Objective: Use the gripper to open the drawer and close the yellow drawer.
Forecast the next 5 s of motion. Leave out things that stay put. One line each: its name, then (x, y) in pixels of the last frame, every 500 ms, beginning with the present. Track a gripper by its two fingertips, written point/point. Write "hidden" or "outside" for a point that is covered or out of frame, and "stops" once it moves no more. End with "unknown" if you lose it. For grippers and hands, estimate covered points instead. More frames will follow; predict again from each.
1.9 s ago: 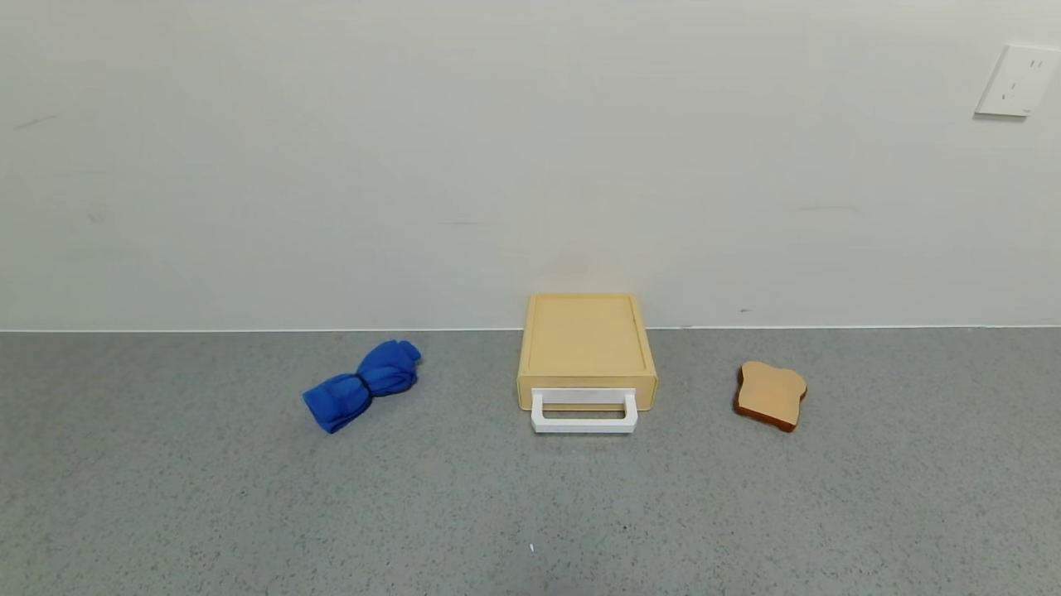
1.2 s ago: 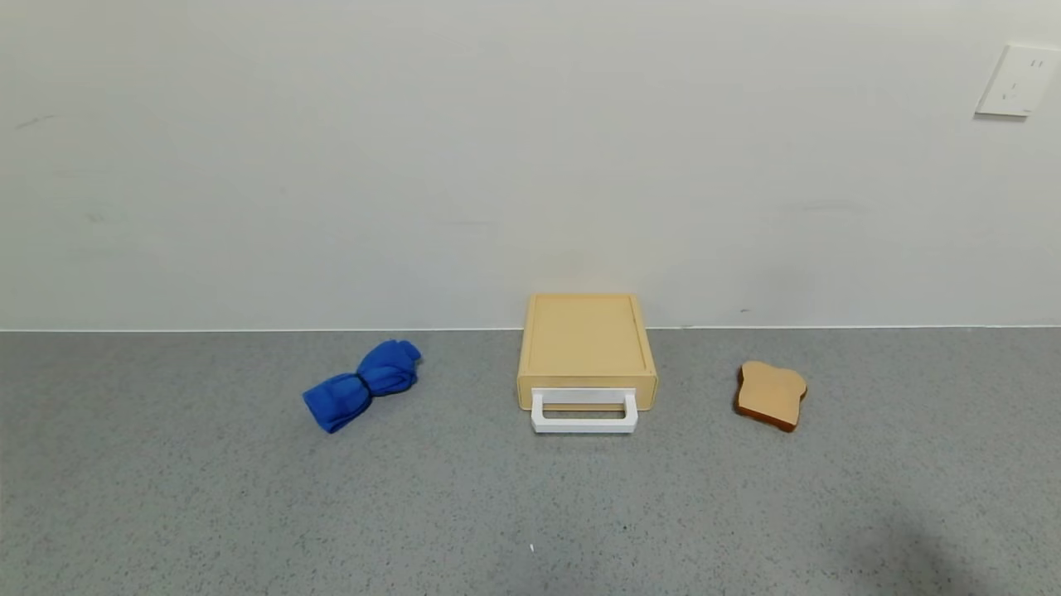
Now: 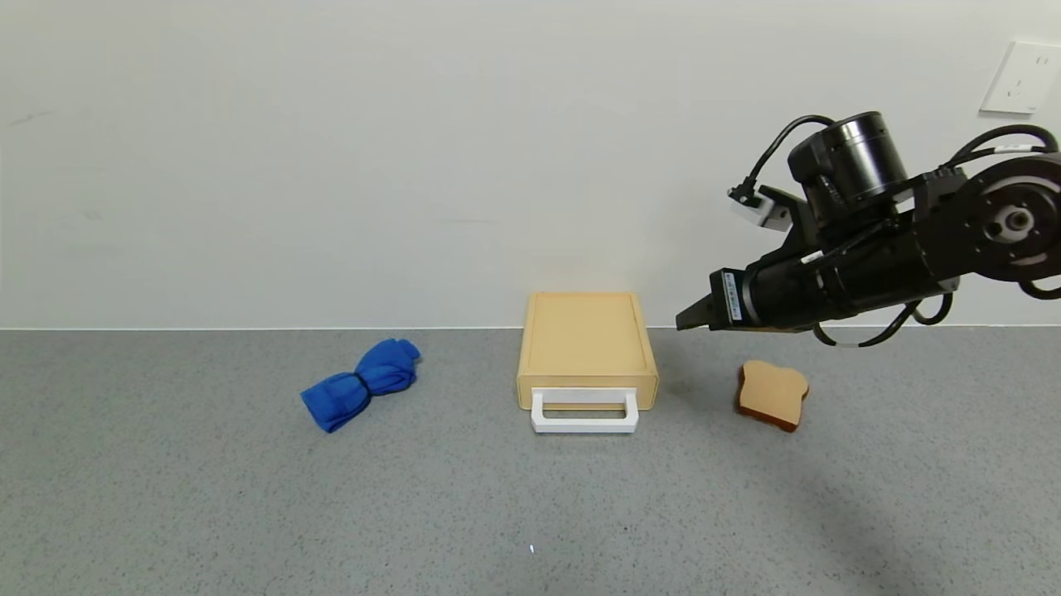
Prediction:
robot's right gripper: (683, 322)/(720, 324) (658, 338)/(662, 338) (631, 347)/(635, 347) (616, 366)/(619, 366) (598, 387)/(601, 387) (587, 394)/(591, 394) (568, 403)/(571, 403) (558, 405)/(561, 405) (558, 410)/(561, 410) (559, 422)/(563, 422) (559, 441)/(562, 441)

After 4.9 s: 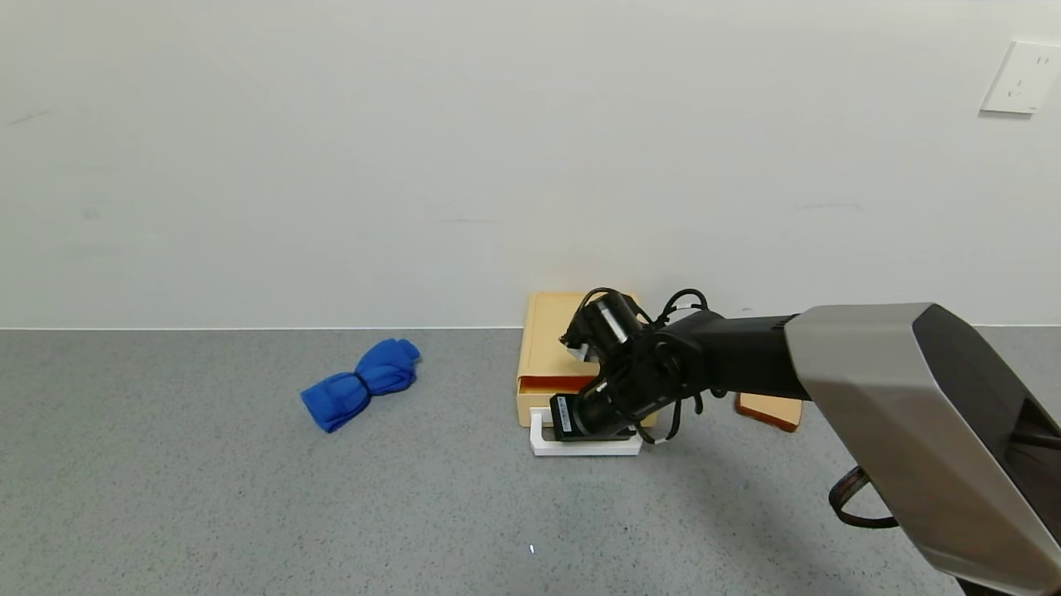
yellow drawer with white handle: (587, 381) (589, 395) (590, 411) (592, 423) (593, 430) (594, 437) (595, 441) (596, 450) (597, 459) stops
robot's right gripper: (558, 439)/(562, 439) (562, 455)/(566, 455) (564, 479)/(568, 478) (563, 494)/(568, 493) (568, 508)/(572, 507) (571, 523)/(576, 522) (571, 526)/(576, 525) (569, 529)/(574, 528) (568, 533)/(573, 532) (567, 517)/(572, 517) (591, 459)/(596, 459)

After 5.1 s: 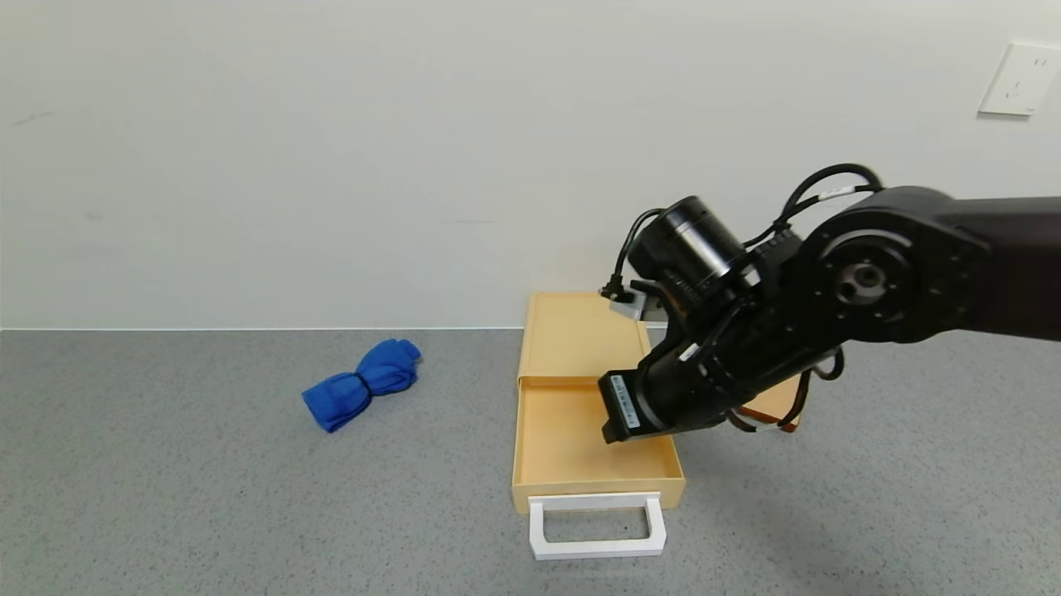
robot's right gripper: (600, 448)/(605, 447) (695, 394)/(698, 393) (814, 384)/(815, 383) (837, 415)/(838, 413) (783, 449)/(786, 449) (695, 535)/(699, 534) (632, 571)/(637, 568) (594, 589)/(599, 586) (576, 586)/(580, 584) (569, 567)/(573, 565) (566, 553)/(570, 551)

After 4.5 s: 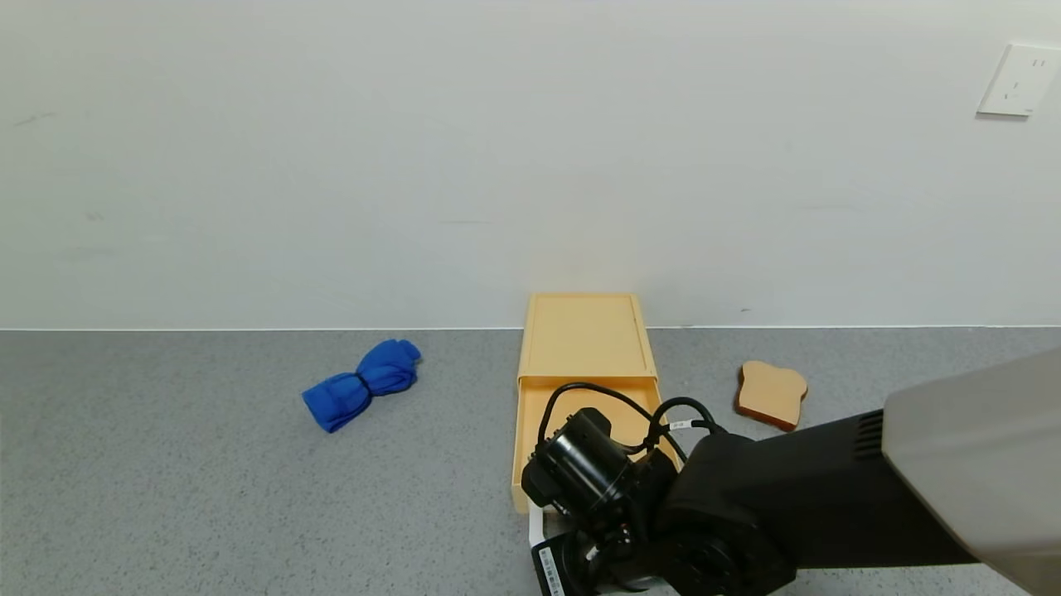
yellow drawer with white handle: (597, 459) (594, 448) (591, 437) (589, 424) (589, 406) (589, 388) (588, 376) (588, 371) stops
robot's right gripper: (568, 566)/(573, 564) (566, 553)/(570, 551) (567, 537)/(572, 535) (573, 517)/(578, 515) (583, 492)/(587, 491) (588, 464)/(592, 463) (591, 444)/(595, 443) (590, 434)/(594, 433) (590, 432)/(594, 432) (596, 440)/(600, 439) (620, 433)/(623, 432)

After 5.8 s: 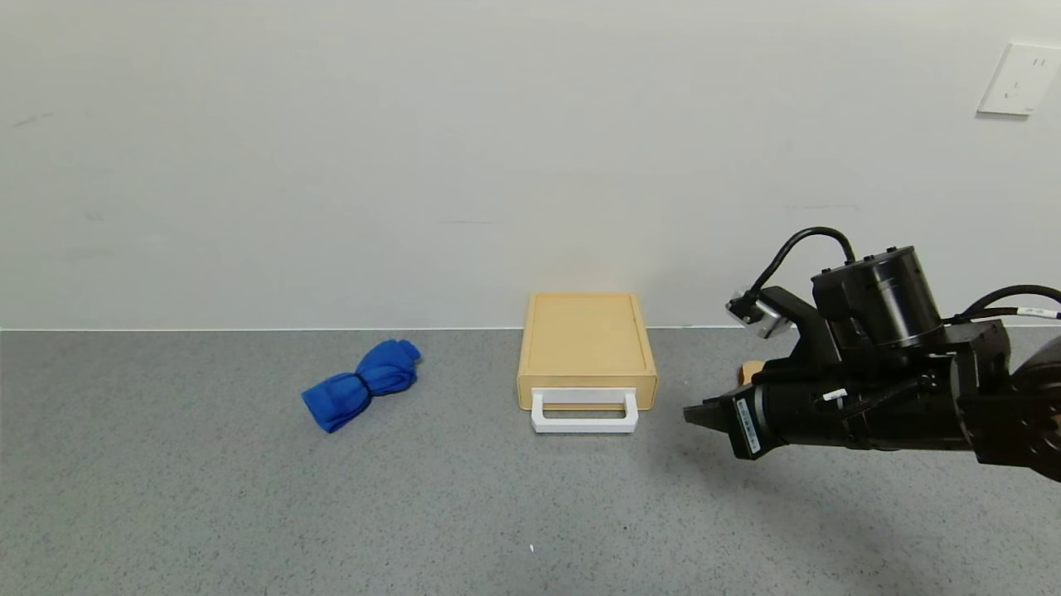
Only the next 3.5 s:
robot's right gripper: (689, 417)/(707, 409) (703, 421)/(750, 404) (780, 413)/(842, 393) (943, 425)/(1023, 407) outside outside outside outside

